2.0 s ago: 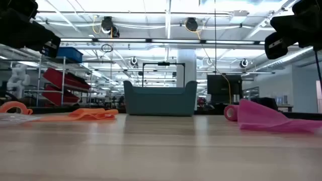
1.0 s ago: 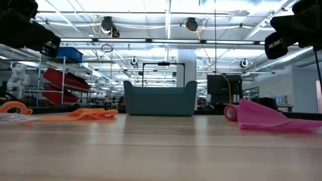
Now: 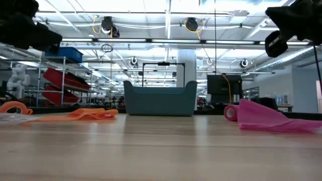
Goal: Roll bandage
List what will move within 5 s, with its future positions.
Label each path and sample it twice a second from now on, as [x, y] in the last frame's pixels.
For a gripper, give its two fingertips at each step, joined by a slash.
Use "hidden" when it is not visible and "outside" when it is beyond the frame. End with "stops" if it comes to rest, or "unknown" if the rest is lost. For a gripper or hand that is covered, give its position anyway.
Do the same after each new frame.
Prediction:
orange bandage roll: [58, 114] [58, 114] [58, 114] [58, 114] [58, 114] [58, 114] [58, 114] [58, 114] [64, 113] [72, 113] [79, 112]
robot's left gripper: [61, 40]/[59, 40] [64, 21]/[63, 20] [74, 26]/[73, 25] [80, 54]/[80, 52] [68, 64]/[68, 63] [32, 85]/[36, 82] [31, 90]/[39, 87] [10, 100]/[15, 96] [12, 111]/[13, 111] [65, 98]/[70, 97] [63, 90]/[67, 92]
robot's right gripper: [265, 12]/[265, 12] [257, 18]/[257, 18] [238, 38]/[238, 38] [224, 53]/[224, 53] [218, 71]/[218, 74] [207, 66]/[206, 71] [201, 86]/[201, 88] [199, 79]/[198, 81] [199, 76]/[198, 80] [202, 65]/[201, 69] [203, 61]/[202, 66]

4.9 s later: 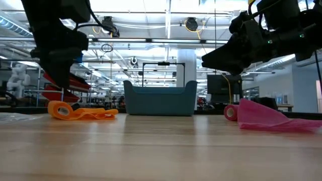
orange bandage roll: [79, 112] [77, 112] [75, 113] [76, 112] [78, 113] [77, 113] [78, 113] [78, 113] [117, 94] [148, 74] [166, 74]
robot's left gripper: [62, 87]/[67, 90] [56, 96]/[62, 98] [51, 99]/[56, 99] [40, 108]/[47, 107] [54, 108]/[61, 105] [46, 108]/[53, 105] [52, 108]/[57, 106] [56, 106]/[56, 106] [105, 69]/[105, 69] [142, 29]/[142, 29] [158, 29]/[158, 29]
robot's right gripper: [202, 60]/[202, 65] [204, 63]/[203, 70] [206, 67]/[204, 73] [209, 72]/[206, 77] [210, 72]/[207, 78] [209, 71]/[207, 77] [209, 70]/[207, 77] [209, 71]/[207, 76] [204, 51]/[203, 54] [191, 34]/[191, 40] [195, 30]/[197, 31]

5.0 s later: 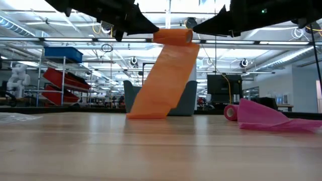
orange bandage roll: [166, 74] [170, 71] [174, 69] [178, 68] [183, 65] [188, 61] [191, 59] [189, 57] [187, 57] [181, 65] [181, 69]
robot's left gripper: [158, 29]/[158, 29] [159, 25]/[159, 25] [163, 26]/[163, 26] [168, 23]/[168, 23] [163, 11]/[163, 7] [168, 9]/[169, 7] [171, 21]/[175, 16] [186, 28]/[190, 23] [187, 36]/[187, 36] [181, 42]/[181, 42] [179, 51]/[180, 49]
robot's right gripper: [195, 30]/[197, 31] [196, 31]/[198, 31] [194, 26]/[197, 27] [195, 27]/[196, 27] [202, 14]/[202, 14] outside [208, 0]/[208, 0] [204, 4]/[204, 4] outside [206, 16]/[206, 16] [209, 18]/[209, 18]

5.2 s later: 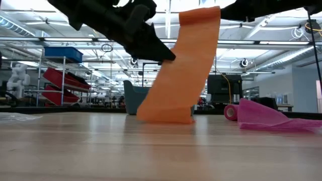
orange bandage roll: [182, 69] [202, 62] [206, 63] [198, 62] [198, 62] [197, 62] [195, 62] [194, 62] [194, 62] [194, 65] [192, 71]
robot's left gripper: [172, 59]/[174, 57] [176, 14]/[177, 9] outside [178, 1]/outside [178, 4]/outside [178, 2]/outside [179, 0]/outside outside outside [179, 2]/[179, 1] [177, 18]/[177, 18]
robot's right gripper: [213, 15]/[213, 15] outside [221, 2]/[221, 2] [212, 2]/[212, 2] outside outside outside [206, 6]/[206, 6] [205, 7]/[205, 7] outside/[214, 5] [225, 10]/[223, 17]

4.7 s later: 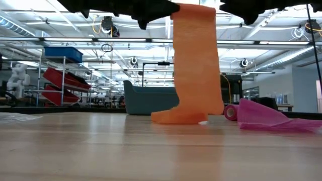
orange bandage roll: [194, 68] [191, 74] [191, 73] [190, 72] [188, 70] [188, 61] [195, 55] [203, 52] [207, 48] [209, 45] [212, 47]
robot's left gripper: [178, 9]/[178, 8] [177, 19]/[177, 19] [174, 21]/[174, 21] [173, 18]/[173, 17] [172, 16]/[172, 16] [173, 1]/[173, 1] [169, 20]/[169, 20] [172, 35]/[172, 35] [174, 43]/[174, 43] [173, 37]/[173, 37] [170, 27]/[170, 27]
robot's right gripper: outside/[220, 6] [225, 19]/[222, 27] [219, 37]/[217, 44] [208, 46]/[207, 53] [194, 57]/[194, 57] [194, 55]/[194, 55] [201, 25]/[201, 25] [192, 10]/[192, 10] outside outside [208, 22]/[208, 19]

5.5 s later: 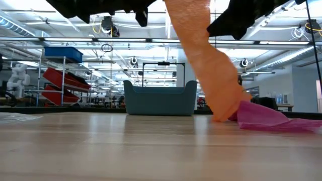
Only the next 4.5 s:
orange bandage roll: [207, 56] [203, 57] [201, 58] [199, 56] [199, 45] [204, 40] [207, 43] [215, 42] [221, 43] [220, 40]
robot's left gripper: outside outside outside outside [168, 25]/[168, 24] [171, 39]/[171, 39] [174, 36]/[174, 35] [177, 29]/[177, 29] [172, 21]/[172, 21] [174, 12]/[174, 12]
robot's right gripper: [208, 30]/[208, 34] [204, 28]/[202, 34] [191, 53]/[191, 53] [190, 42]/[190, 42] [185, 5]/[185, 5] outside [192, 12]/[190, 8] [200, 20]/[198, 4] [204, 22]/[202, 10] [203, 25]/[201, 11]

